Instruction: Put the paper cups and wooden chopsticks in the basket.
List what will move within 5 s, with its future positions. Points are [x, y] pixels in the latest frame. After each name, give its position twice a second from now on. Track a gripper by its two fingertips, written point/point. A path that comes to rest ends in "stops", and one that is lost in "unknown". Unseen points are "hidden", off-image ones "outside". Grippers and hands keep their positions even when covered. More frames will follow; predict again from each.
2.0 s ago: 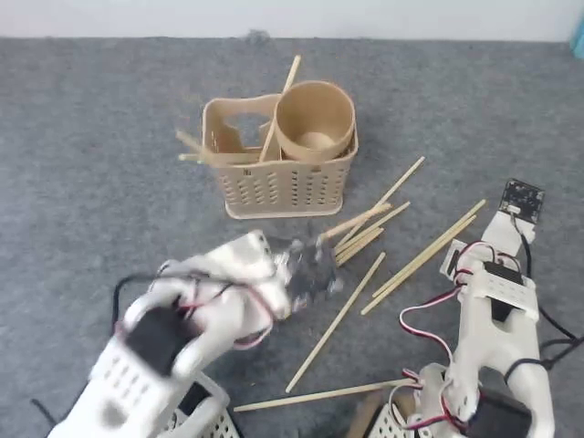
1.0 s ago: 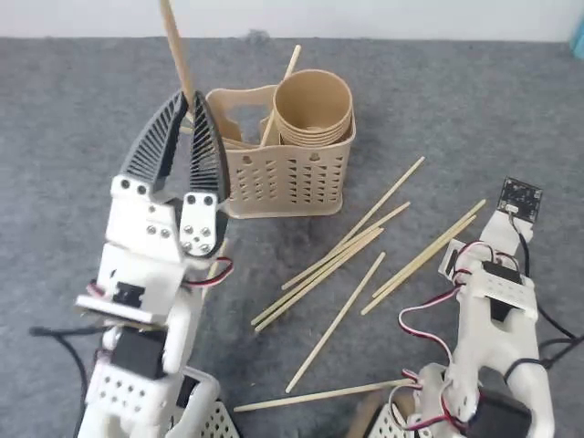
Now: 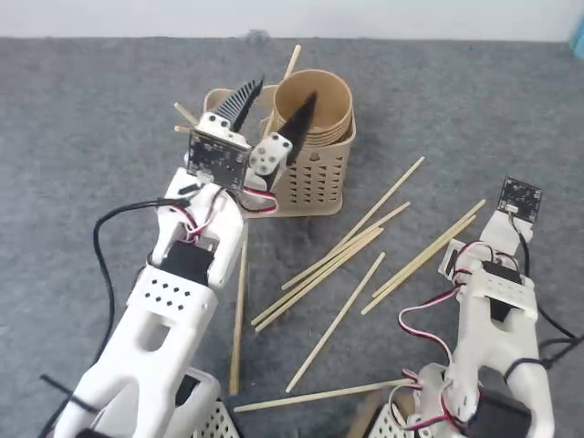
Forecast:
wooden chopstick: [240, 306] [248, 309] [249, 310] [249, 310] [250, 316] [258, 299] [252, 245] [233, 180] [214, 114] [229, 142] [232, 146]
left gripper: [264, 78]/[316, 91] [226, 157]/[258, 160] [232, 243]/[255, 245] [241, 280]/[260, 281] [254, 289]/[266, 290] [270, 267]/[279, 269] [258, 212]/[269, 214] [228, 147]/[239, 147] [198, 82]/[209, 80] [126, 161]/[175, 154] [146, 259]/[189, 260]

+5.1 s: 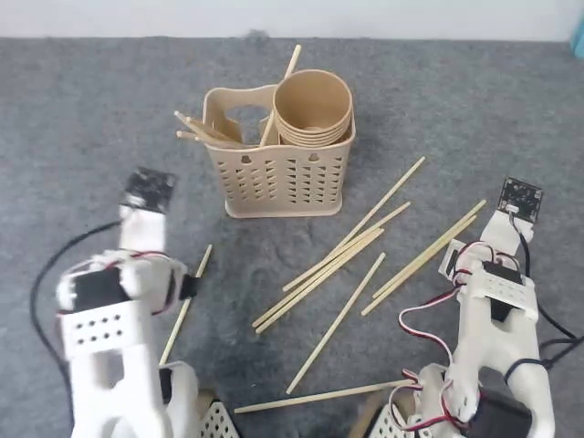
wooden chopstick: [180, 319] [180, 319] [180, 319] [178, 319] [176, 318] [175, 318] [111, 258] [62, 190] [136, 143] [210, 96] hidden
left gripper: [155, 278]/[195, 283] [175, 281]/[215, 278] [179, 274]/[218, 267] [179, 276]/[210, 270] [179, 281]/[202, 278] [179, 286]/[193, 285] [103, 223]/[115, 221] [42, 149]/[53, 146] [114, 103]/[125, 98] [186, 57]/[197, 49] [190, 83]/[261, 86]

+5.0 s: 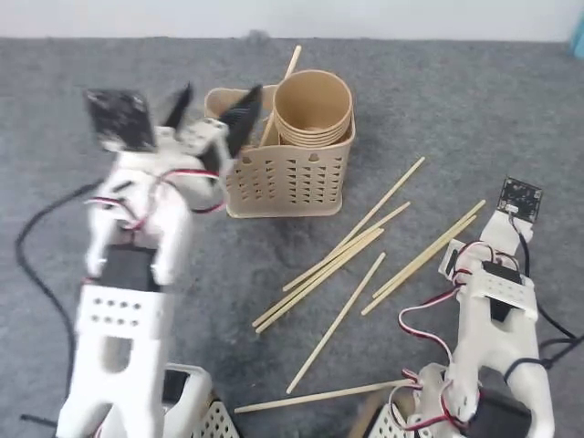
wooden chopstick: [323, 395] [323, 395] [323, 395] [323, 395] [323, 395] hidden [323, 393] hidden [320, 322] [291, 199] [270, 101]
wooden chopstick: [336, 322] [336, 322] [336, 322] [336, 322] [336, 322] [336, 322] [339, 319] [348, 326] [351, 316] stops
left gripper: [190, 83]/[261, 86] [49, 146]/[122, 118] [117, 212]/[166, 186] [118, 208]/[157, 183] [99, 201]/[125, 179] [91, 196]/[110, 181] stops
right gripper: [464, 276]/[474, 279] [464, 276]/[474, 279] [464, 276]/[475, 279] [422, 310]/[434, 305] [353, 362]/[360, 344] [301, 418]/[301, 392] [301, 402]/[306, 379] [307, 381]/[309, 373] [304, 310]/[313, 306] [282, 186]/[297, 185] [267, 89]/[287, 87]

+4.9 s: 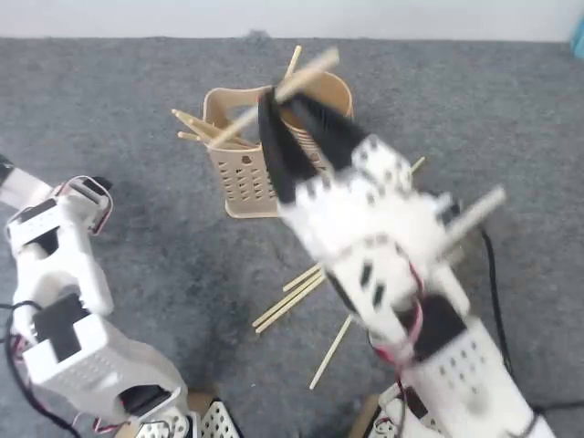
wooden chopstick: [270, 101] [270, 99] [242, 116] [223, 128] stops
wooden chopstick: [351, 316] [351, 316] [351, 316] [351, 316] [351, 316] [351, 316] [352, 316] [357, 315] [380, 308] [347, 219] [314, 130]
right gripper: [266, 93]/[287, 91] [268, 74]/[290, 70] [288, 79]/[318, 77] [342, 154]/[367, 147] [379, 228]/[398, 218] [372, 249]/[397, 245] [373, 258]/[395, 262] [380, 250]/[391, 253] [392, 235]/[402, 235] [357, 151]/[368, 151] [322, 67]/[334, 67]

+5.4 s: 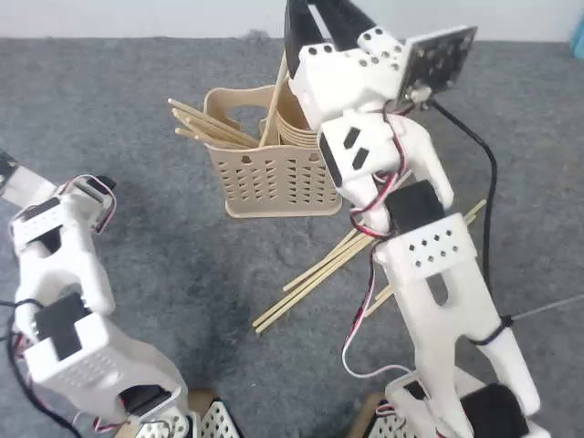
wooden chopstick: [288, 59] [272, 119] [278, 141] [279, 146] [279, 146] [279, 146] [279, 146] [279, 146] [279, 146] [279, 144] [278, 137]
left gripper: [95, 196]/[115, 181] [95, 196]/[116, 181] [95, 196]/[116, 181] [98, 196]/[120, 180] [101, 198]/[125, 183] [117, 216]/[141, 206] [150, 239]/[174, 235] [241, 255]/[262, 260] [339, 230]/[357, 241] [377, 203]/[397, 218] [389, 182]/[416, 200]
right gripper: [294, 0]/[307, 0] [292, 26]/[335, 25] [347, 127]/[381, 127] [412, 245]/[436, 243] [423, 295]/[443, 296] [422, 305]/[441, 307] [431, 301]/[449, 301] [481, 268]/[497, 261] [522, 254]/[536, 248] [518, 251]/[533, 246] [507, 244]/[521, 239]

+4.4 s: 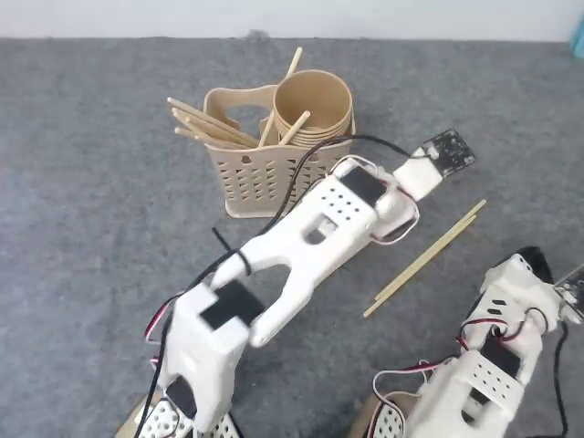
wooden chopstick: hidden [371, 213] hidden hidden hidden hidden hidden [274, 71] [195, 55] [164, 108] [141, 117]
left gripper: [374, 208]/[392, 222] [388, 183]/[414, 201] [394, 181]/[421, 198] [397, 189]/[406, 196] [411, 182]/[418, 189] [408, 141]/[416, 146] [373, 87]/[384, 90] [299, 33]/[311, 34] [200, 2]/[212, 3] [151, 29]/[164, 30] [119, 62]/[133, 62]
right gripper: [521, 253]/[536, 247] [507, 245]/[522, 239] [505, 243]/[519, 237] [502, 242]/[517, 236] [498, 241]/[513, 235] [497, 241]/[513, 234] stops

